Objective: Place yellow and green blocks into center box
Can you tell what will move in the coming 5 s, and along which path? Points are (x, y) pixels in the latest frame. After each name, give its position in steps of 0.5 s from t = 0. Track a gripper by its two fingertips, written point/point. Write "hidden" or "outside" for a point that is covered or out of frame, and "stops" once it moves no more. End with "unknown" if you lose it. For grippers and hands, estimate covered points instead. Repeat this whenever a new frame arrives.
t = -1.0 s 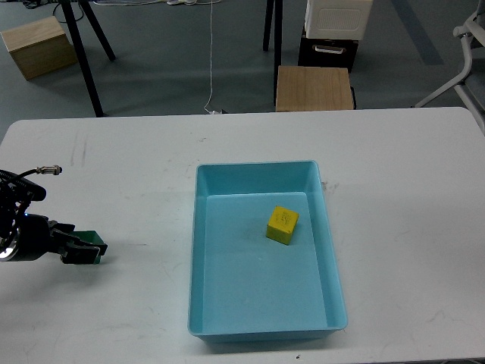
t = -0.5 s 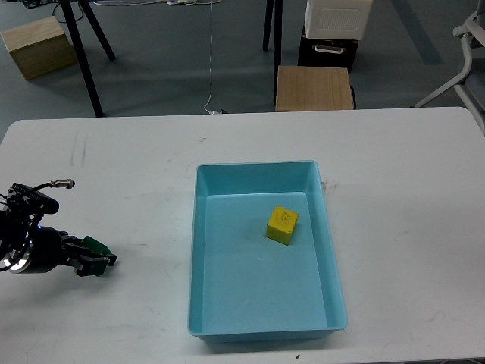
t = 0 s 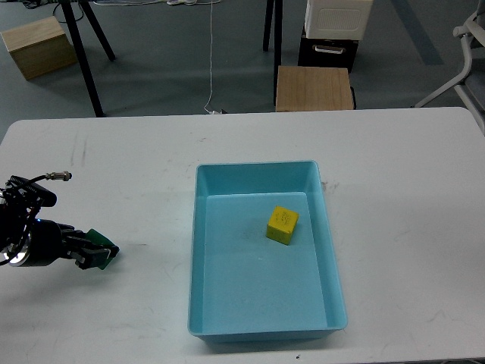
green block: (100, 249) (78, 219) (182, 174) (235, 215) (248, 230) (265, 249) (285, 270) (289, 273) stops
robot's left gripper: (111, 245)/(98, 238) (90, 215)/(79, 208) (178, 162)/(169, 149) (254, 214)/(247, 199) (260, 216)/(252, 201) (275, 224)/(256, 189) (285, 180)/(261, 148) outside outside (35, 65)/(35, 92) (78, 106)/(65, 125)
robot's right gripper: outside outside outside outside outside outside outside outside outside (483, 74)/outside (442, 107)/(451, 145)

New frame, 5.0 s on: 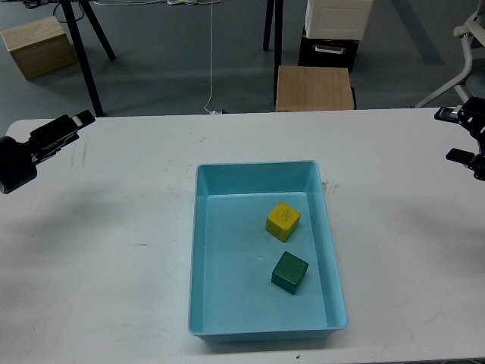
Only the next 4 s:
robot's left gripper: (77, 104)/(63, 123) (68, 82)/(70, 109) outside/(2, 77) outside outside/(52, 127) (38, 137)/(85, 148) (29, 141)/(76, 150) stops
robot's right gripper: (442, 106)/(451, 144) (445, 83)/(434, 132) (469, 55)/(424, 93) (463, 98)/(414, 106) (424, 118)/(380, 125) (421, 132)/(378, 139) (420, 135)/(377, 142) (424, 136)/(380, 144) (426, 139)/(383, 146)

